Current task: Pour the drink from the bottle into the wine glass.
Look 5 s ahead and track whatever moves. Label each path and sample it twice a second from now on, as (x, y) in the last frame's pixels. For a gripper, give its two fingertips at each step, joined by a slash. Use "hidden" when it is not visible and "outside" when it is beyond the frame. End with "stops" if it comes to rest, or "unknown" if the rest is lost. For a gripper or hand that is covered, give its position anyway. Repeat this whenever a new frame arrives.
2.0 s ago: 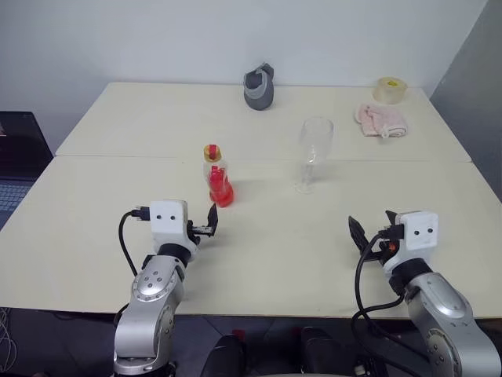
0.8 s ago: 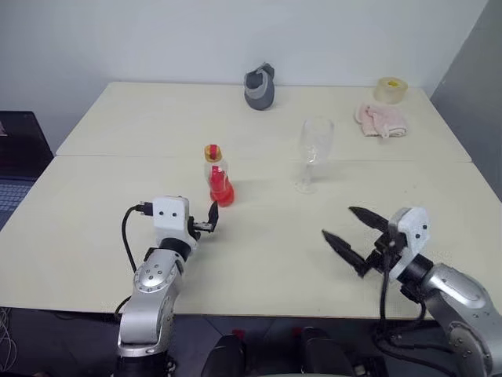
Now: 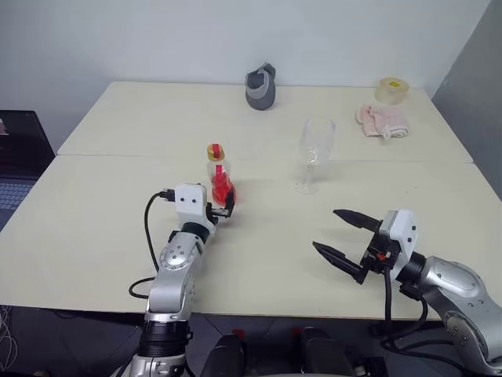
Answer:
plastic bottle of red drink: (219, 178) (219, 178) (220, 175) (224, 176) (241, 171) (265, 177) (273, 172) (273, 174) (265, 195) (259, 197) (252, 173)
yellow bottle cap: (213, 152) (213, 151) (213, 146) (214, 150) (239, 141) (264, 145) (272, 139) (274, 142) (261, 157) (254, 158) (248, 138)
left gripper: (198, 184)/(232, 187) (202, 172)/(235, 176) (207, 157)/(235, 160) (213, 164)/(235, 163) (237, 158)/(256, 162) (267, 166)/(282, 174) (275, 163)/(289, 171) (278, 163)/(293, 170) (278, 181)/(289, 193) (271, 184)/(282, 195) (256, 162)/(269, 170)
right gripper: (312, 242)/(333, 211) (312, 237)/(335, 208) (310, 235)/(333, 205) (305, 223)/(328, 193) (279, 170)/(307, 144) (255, 150)/(283, 128) (250, 145)/(273, 128) (257, 139)/(269, 131) (246, 163)/(249, 147) (258, 183)/(262, 147) (251, 159)/(271, 126)

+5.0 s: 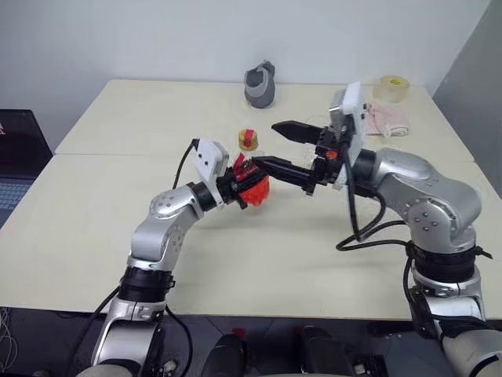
plastic bottle of red drink: (252, 173) (261, 178) (264, 179) (266, 178) (261, 196) (251, 200) (249, 178) (259, 164) (260, 166) (252, 168) (253, 173)
yellow bottle cap: (248, 138) (260, 145) (262, 146) (265, 144) (258, 159) (246, 163) (244, 142) (255, 129) (256, 130) (246, 130) (247, 136)
left gripper: (256, 162)/(269, 170) (267, 167)/(279, 176) (269, 168)/(281, 177) (275, 166)/(284, 174) (276, 183)/(283, 194) (261, 186)/(273, 196) (256, 167)/(268, 175) (260, 159)/(274, 166) (264, 159)/(278, 166) (262, 156)/(272, 163) (263, 161)/(273, 168)
right gripper: (251, 159)/(271, 126) (235, 146)/(260, 116) (231, 152)/(256, 125) (243, 138)/(253, 130) (238, 162)/(242, 148) (256, 181)/(260, 141) (249, 159)/(266, 127) (232, 135)/(260, 108) (241, 134)/(268, 108) (284, 143)/(310, 119) (266, 144)/(291, 119)

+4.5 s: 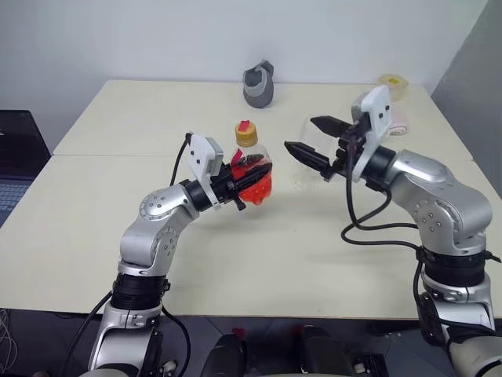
plastic bottle of red drink: (252, 168) (253, 173) (254, 177) (256, 180) (255, 178) (254, 175) (254, 174) (253, 178) stops
yellow bottle cap: (246, 130) (247, 136) (249, 141) (249, 145) (249, 142) (249, 139) (249, 137) (249, 143) stops
left gripper: (262, 156)/(272, 163) (263, 161)/(273, 168) (263, 166)/(274, 173) (265, 170)/(275, 177) (264, 167)/(275, 175) (263, 164)/(275, 172) (263, 163)/(275, 170) (263, 167)/(274, 174) (264, 167)/(275, 175) stops
right gripper: (284, 143)/(310, 119) (266, 144)/(291, 119) (247, 145)/(272, 119) (236, 145)/(261, 118) (238, 145)/(261, 116) (239, 145)/(262, 115) (235, 141)/(259, 111) (260, 146)/(282, 116) (256, 155)/(276, 125) (237, 151)/(255, 126) (240, 143)/(248, 132)

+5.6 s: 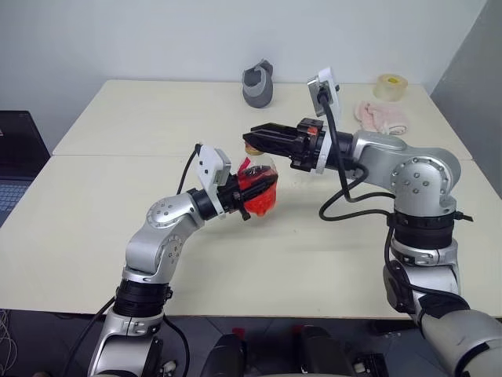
plastic bottle of red drink: (257, 180) (259, 178) (259, 175) (261, 177) (262, 177) (249, 172) (236, 167) (212, 156) (191, 159) (171, 163) (171, 164)
yellow bottle cap: (254, 141) (256, 138) (256, 135) (258, 137) (260, 137) (280, 164) (300, 191) hidden hidden hidden hidden
left gripper: (268, 168)/(278, 176) (270, 166)/(280, 173) (269, 164)/(280, 172) (272, 166)/(281, 174) (275, 165)/(284, 174) (256, 160)/(269, 167) (237, 155)/(254, 161) (206, 145)/(227, 148) (182, 149)/(204, 150) (158, 154)/(180, 152) (159, 165)/(186, 164)
right gripper: (242, 137)/(251, 129) (244, 136)/(252, 126) (243, 136)/(251, 122) (246, 137)/(254, 124) (247, 137)/(255, 124) (257, 155)/(266, 136) (266, 173)/(277, 147) (268, 197)/(279, 164) (255, 195)/(267, 165) (241, 192)/(256, 165) (250, 194)/(265, 168)

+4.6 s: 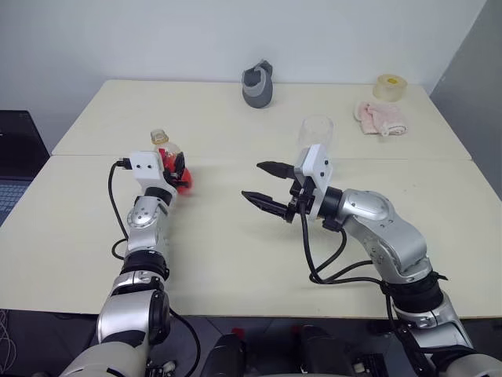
clear wine glass: (314, 152) (314, 152) (314, 152) (314, 152) (314, 152) (314, 152) (314, 152) (299, 152) (275, 151) (249, 167) (246, 170)
left gripper: (156, 153)/(182, 152) (159, 168)/(188, 167) (162, 182)/(193, 183) (174, 195)/(206, 200) (218, 201)/(246, 219) (220, 203)/(245, 225) (216, 201)/(241, 223) (211, 204)/(237, 224) (206, 215)/(232, 232) (181, 227)/(211, 240) (181, 220)/(212, 233)
right gripper: (241, 192)/(256, 165) (252, 195)/(268, 169) (264, 198)/(279, 173) (278, 199)/(295, 177) (306, 190)/(329, 180) (300, 178)/(322, 170) (292, 170)/(314, 163) (279, 169)/(298, 163) (263, 169)/(275, 165) (242, 185)/(254, 181) (242, 198)/(259, 182)

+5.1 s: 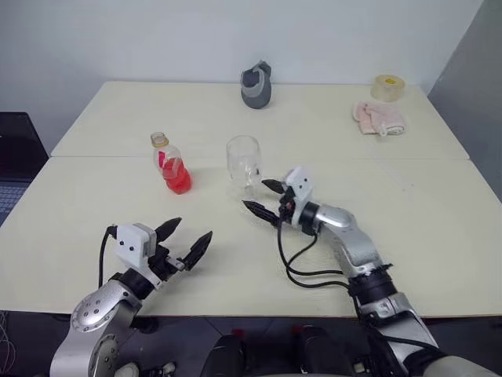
plastic bottle of red drink: (173, 164) (173, 164) (173, 164) (173, 164) (173, 164) (174, 164) (185, 165) (219, 119) (214, 114) (206, 109) (198, 107)
left gripper: (182, 218)/(213, 231) (157, 197)/(192, 203) (155, 185)/(191, 190) (154, 176)/(187, 182) (156, 163)/(190, 167) (164, 156)/(194, 158) (177, 156)/(197, 158) (214, 118)/(231, 125) (215, 105)/(226, 119) (213, 94)/(219, 114) (209, 93)/(210, 115)
right gripper: (242, 200)/(261, 181) (282, 225)/(296, 192) (276, 221)/(293, 188) (279, 216)/(297, 185) (281, 216)/(298, 185) (282, 214)/(301, 185) (281, 210)/(301, 181) (263, 167)/(287, 143) (258, 166)/(283, 142) stops

